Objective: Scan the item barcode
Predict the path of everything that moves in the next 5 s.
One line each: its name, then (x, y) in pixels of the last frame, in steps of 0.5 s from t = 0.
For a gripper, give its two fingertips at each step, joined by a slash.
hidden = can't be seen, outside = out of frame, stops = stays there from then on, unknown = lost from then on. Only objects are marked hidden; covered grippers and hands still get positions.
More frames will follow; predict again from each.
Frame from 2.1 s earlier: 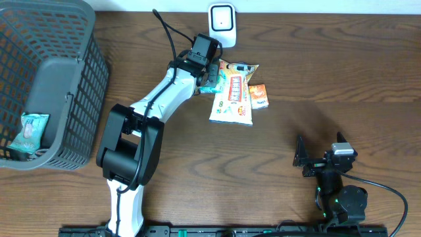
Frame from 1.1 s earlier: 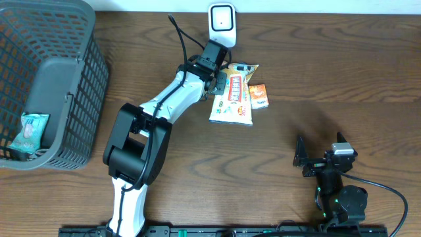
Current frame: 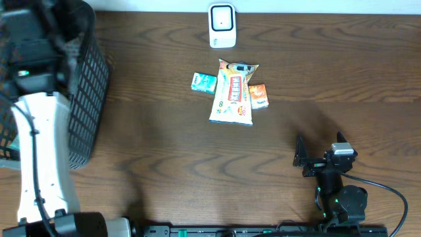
light teal wipes packet: (30, 132) hidden hidden (30, 132) (30, 132) hidden (43, 7) (155, 29) (190, 81) (200, 101) (202, 103)
left gripper: (49, 10)/(66, 16) (40, 65)/(57, 72) (32, 105)/(50, 110) (28, 115)/(47, 118) (29, 118)/(45, 121) (20, 88)/(35, 92) (33, 24)/(50, 25) (152, 31)/(160, 44) (193, 72)/(193, 86) (199, 81)/(198, 96) (136, 26)/(142, 46)

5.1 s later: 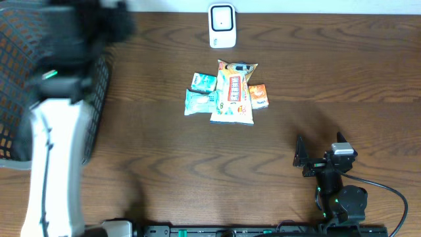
dark green box with round white label: hidden (47, 150) hidden hidden hidden hidden (50, 149) (50, 149) (50, 149) hidden (50, 140)
left gripper: (120, 12)/(128, 33) (12, 55)/(26, 65) (31, 83)/(41, 96) (43, 104)/(51, 117) (43, 113)/(53, 123) (41, 113)/(49, 124) (39, 113)/(45, 125) (39, 125)/(47, 137) (39, 133)/(50, 141) (39, 134)/(51, 141) (41, 133)/(52, 138)

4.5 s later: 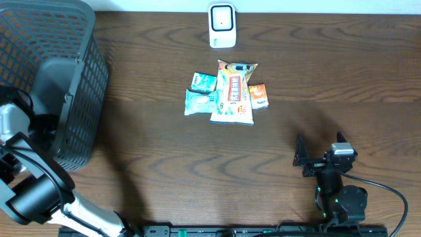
dark green box with round white label: hidden (50, 140) (49, 140) (48, 140) (47, 140) (36, 125) (89, 79) (151, 43) (173, 76) (176, 89) (176, 89)
left gripper: (39, 134)/(51, 141) (41, 133)/(52, 138) (41, 133)/(53, 137) (40, 134)/(52, 138) (40, 134)/(52, 138) (33, 116)/(43, 125) (89, 72)/(97, 86) (152, 38)/(158, 56) (175, 67)/(175, 84) (177, 78)/(176, 96) (176, 77)/(175, 97)

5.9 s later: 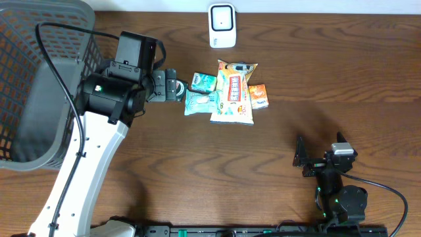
left gripper: (174, 74)/(174, 97) (172, 79)/(172, 102) (172, 80)/(172, 103) (172, 80)/(172, 103) (172, 77)/(172, 100) (170, 70)/(172, 93) (154, 68)/(159, 91) (138, 66)/(145, 89) (128, 65)/(137, 88) stops

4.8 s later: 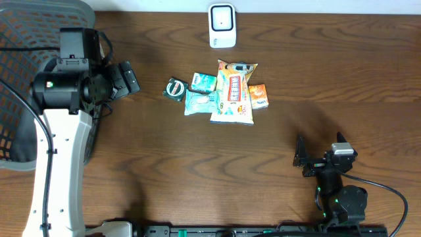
left gripper: (128, 65)/(137, 88) (142, 70)/(148, 94) (166, 80)/(166, 104) (170, 79)/(171, 103) (174, 78)/(176, 101) (174, 81)/(176, 103) (174, 84)/(176, 105) (172, 85)/(175, 106) (165, 83)/(168, 105) (174, 85)/(175, 108) (164, 81)/(167, 102)

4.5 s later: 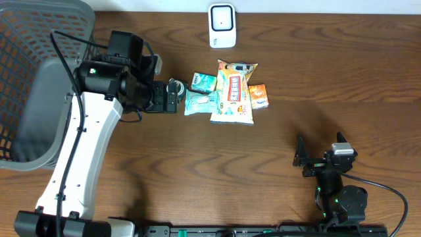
left gripper: (175, 86)/(175, 109) (165, 81)/(168, 103) (158, 77)/(162, 99) stops
right gripper: (299, 136)/(339, 133) (299, 136)/(339, 133) (299, 136)/(339, 133) (301, 136)/(341, 133) (293, 140)/(325, 130) (305, 155)/(336, 129) (331, 160)/(372, 120) (284, 95)/(311, 65) (252, 104)/(246, 81) (243, 104)/(239, 83) (246, 101)/(243, 80)

